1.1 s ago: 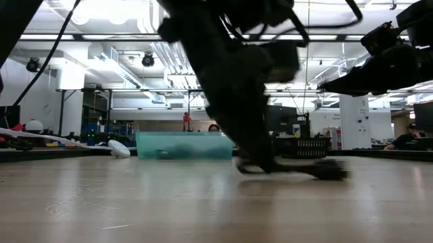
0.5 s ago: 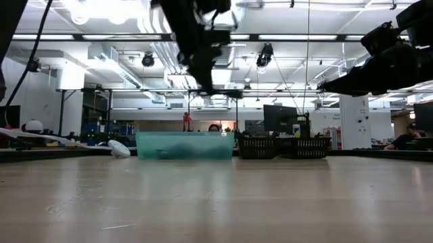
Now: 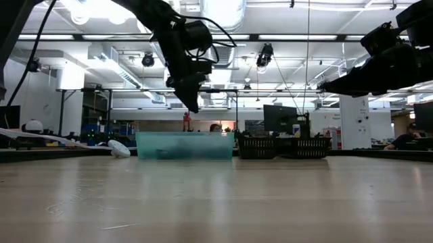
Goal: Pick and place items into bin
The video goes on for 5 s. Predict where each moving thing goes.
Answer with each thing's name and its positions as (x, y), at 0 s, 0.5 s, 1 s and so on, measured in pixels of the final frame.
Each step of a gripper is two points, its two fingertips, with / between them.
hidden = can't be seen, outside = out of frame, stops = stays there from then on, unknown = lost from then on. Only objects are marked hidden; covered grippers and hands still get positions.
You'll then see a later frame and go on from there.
robot's left gripper: (194, 112)/(196, 112) (225, 80)/(225, 79) (163, 36)/(163, 35) (118, 42)/(118, 42) (102, 50)/(102, 50) (105, 54)/(105, 54) (105, 56)/(105, 56) (103, 64)/(103, 64) stops
robot's right gripper: (327, 87)/(321, 90) (328, 90)/(322, 93) (329, 92)/(323, 95) (329, 92)/(323, 95) (328, 92)/(322, 94) (334, 73)/(324, 79) (339, 65)/(339, 65) (345, 59)/(345, 60) stops

